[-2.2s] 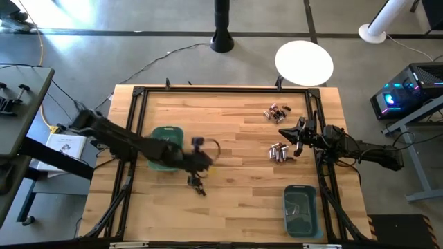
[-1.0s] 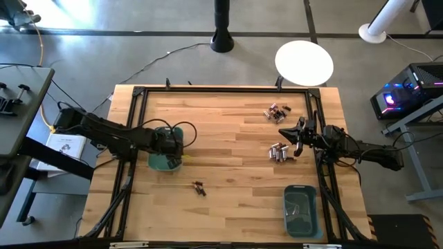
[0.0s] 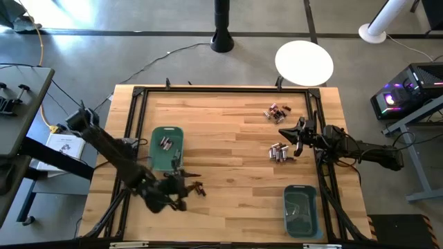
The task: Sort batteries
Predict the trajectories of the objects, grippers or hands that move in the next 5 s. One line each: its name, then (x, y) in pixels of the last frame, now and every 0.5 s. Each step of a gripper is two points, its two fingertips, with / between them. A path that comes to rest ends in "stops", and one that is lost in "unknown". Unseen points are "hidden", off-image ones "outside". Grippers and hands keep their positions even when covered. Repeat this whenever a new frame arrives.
robot's left gripper: (203, 175)/(204, 182) (234, 159)/(234, 166) (236, 142)/(236, 148) (239, 132)/(239, 138) (233, 136)/(234, 142) (229, 132)/(230, 138) (229, 140)/(229, 146) stops
robot's right gripper: (279, 131)/(279, 131) (279, 131)/(279, 131) (279, 128)/(279, 128) (280, 125)/(280, 125) (285, 122)/(285, 122) (269, 131)/(271, 130) (270, 154)/(277, 149) (287, 164)/(294, 156) (294, 163)/(296, 158) (292, 161)/(292, 160) (287, 181)/(287, 181)

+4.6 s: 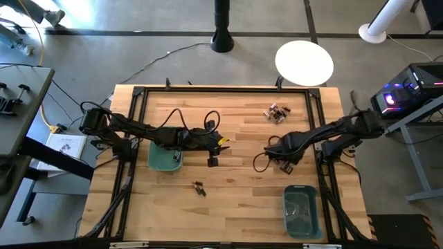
robot's right gripper: (295, 159)/(296, 158) (286, 196)/(287, 195) (297, 216)/(298, 215) (297, 216)/(300, 214) (300, 217)/(305, 215) (284, 156)/(287, 153) (272, 137)/(275, 134) (273, 123)/(280, 117) (273, 117)/(281, 111) (272, 117)/(278, 113) (274, 115)/(276, 113)

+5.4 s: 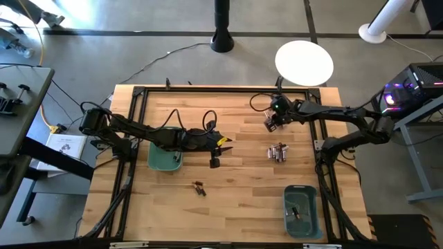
silver battery: hidden hidden (295, 136) (298, 140) (300, 143) hidden (302, 145) stops
robot's right gripper: (273, 119)/(274, 118) (276, 137)/(283, 134) (278, 140)/(285, 136) (279, 141)/(283, 138) (280, 132)/(281, 132) (276, 166)/(276, 165) (300, 212)/(301, 211) (302, 208)/(304, 207) (309, 211)/(315, 206) (282, 170)/(287, 165) (281, 144)/(286, 136)

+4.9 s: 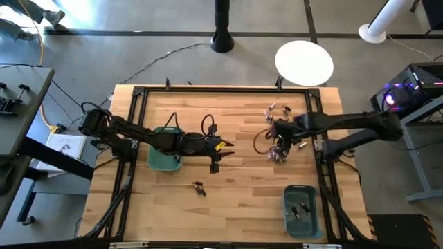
robot's right gripper: (281, 144)/(286, 136) (285, 149)/(288, 140) (284, 145)/(289, 137) (283, 148)/(286, 141) (283, 150)/(287, 143) (283, 149)/(285, 145) (281, 147)/(283, 143) (276, 145)/(277, 140) (275, 137)/(275, 136) (282, 180)/(283, 179) (301, 216)/(302, 216)

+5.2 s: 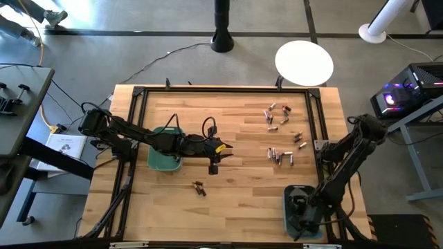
black and copper battery: (280, 159) (280, 159) (280, 159) hidden hidden hidden hidden hidden hidden hidden (295, 214)
robot's left gripper: (233, 148)/(233, 154) (233, 148)/(233, 154) (233, 147)/(233, 153) (233, 147)/(233, 153) (233, 147)/(233, 153) (233, 147)/(233, 153) (232, 147)/(233, 153) (232, 148)/(233, 153) (232, 149)/(232, 155) (232, 150)/(232, 156) (227, 157)/(227, 162)
robot's right gripper: (302, 218)/(302, 218) (300, 215)/(302, 212) (296, 208)/(301, 203) (275, 166)/(280, 161) (278, 162)/(285, 158) (279, 164)/(285, 160) (284, 159)/(285, 158) (275, 164)/(275, 163) (298, 210)/(298, 209) (300, 210)/(304, 206) (298, 209)/(302, 203)

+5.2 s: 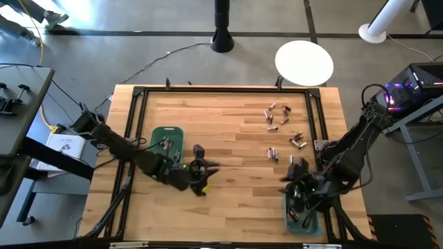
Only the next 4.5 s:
black and copper battery: hidden hidden hidden (199, 183) hidden (230, 162) stops
robot's left gripper: (219, 165)/(219, 168) (198, 181)/(194, 190) (199, 176)/(197, 183) (200, 176)/(198, 182) (208, 173)/(207, 174) (227, 161)/(227, 162) stops
robot's right gripper: (277, 188)/(279, 180) (248, 167)/(250, 160) (250, 176)/(252, 169) (250, 175)/(252, 167) (250, 174)/(251, 167) (236, 172)/(238, 163) (231, 166)/(234, 156) (229, 165)/(230, 155) (227, 165)/(227, 158) (227, 165)/(226, 160)

